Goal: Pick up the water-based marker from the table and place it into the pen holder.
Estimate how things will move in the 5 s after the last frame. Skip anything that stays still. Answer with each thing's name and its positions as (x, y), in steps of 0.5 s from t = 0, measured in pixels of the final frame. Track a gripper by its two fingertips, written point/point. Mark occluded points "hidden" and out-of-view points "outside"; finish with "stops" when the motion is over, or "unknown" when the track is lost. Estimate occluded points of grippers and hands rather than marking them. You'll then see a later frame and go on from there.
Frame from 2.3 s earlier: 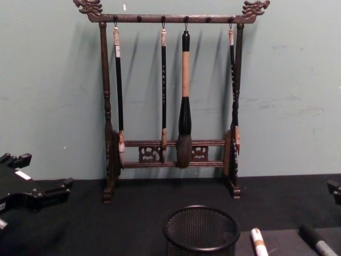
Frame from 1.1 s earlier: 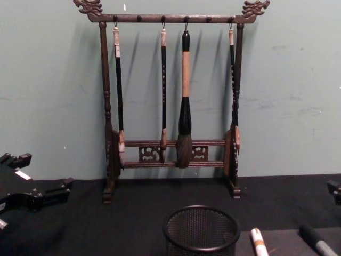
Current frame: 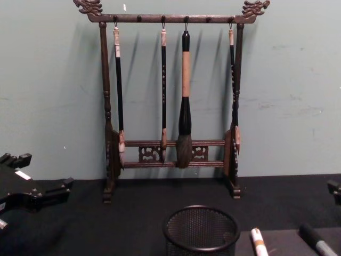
robot's right gripper: (337, 189)/outside (320, 194)/outside (281, 206)/(315, 185) (257, 227)/(293, 204) (251, 245)/(287, 222) (249, 255)/(286, 233) outside/(287, 237) outside/(285, 241) outside/(285, 244) outside/(284, 245) outside/(276, 249)

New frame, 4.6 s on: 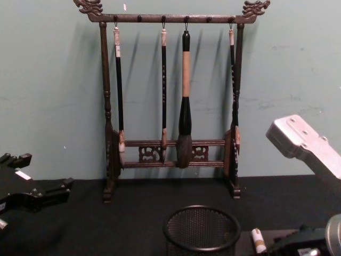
white paint marker with gold band: (264, 255) (265, 255) (268, 255) (266, 210) (265, 164) (228, 155) (198, 172) (187, 188) (188, 215) (193, 229) (193, 228)
robot's right gripper: outside/(282, 245) outside/(274, 249) (264, 255)/(271, 252) (258, 226)/(265, 222) (256, 152)/(262, 150) (219, 138)/(226, 137) (190, 157)/(197, 155) (178, 170)/(185, 168) (178, 174)/(185, 171) (168, 175)/(190, 167) (166, 149)/(204, 140)

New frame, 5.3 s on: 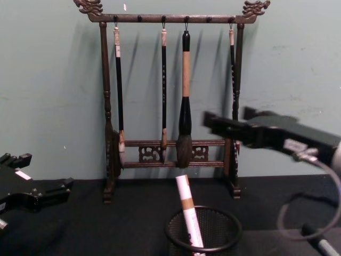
silver marker with black cap: (331, 253) (331, 253) (331, 253) (331, 253) (331, 253) (331, 253) (331, 253) (331, 253) (330, 249) (326, 240) (310, 209)
robot's right gripper: (206, 123)/(244, 116) (284, 153)/(324, 144) (291, 207)/(331, 194) (298, 228)/(338, 215) (302, 241)/outside (300, 244)/(340, 232) (300, 244)/(340, 232) (302, 244)/(338, 233) (311, 241)/(329, 235) (316, 239)/(325, 236) (301, 196)/(310, 194)

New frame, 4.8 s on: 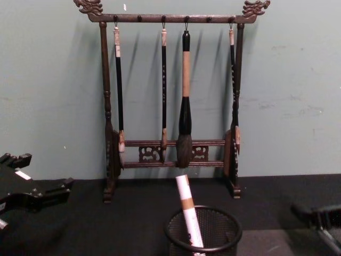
white paint marker with gold band: (193, 228) (193, 228) (193, 228) (193, 228) (193, 228) (193, 228) (194, 228) (201, 227) stops
silver marker with black cap: (323, 234) (289, 172) (250, 144) (223, 155) (207, 174) (200, 186) (195, 219) (192, 236) stops
robot's right gripper: (309, 222)/(319, 220) (279, 149)/(288, 148) (238, 109)/(246, 109) (204, 129)/(213, 128) (193, 146)/(202, 145) (187, 156)/(196, 155) (187, 157)/(197, 155) (176, 157)/(204, 152) (203, 107)/(241, 107) (283, 127)/(324, 122) (294, 183)/(334, 169)

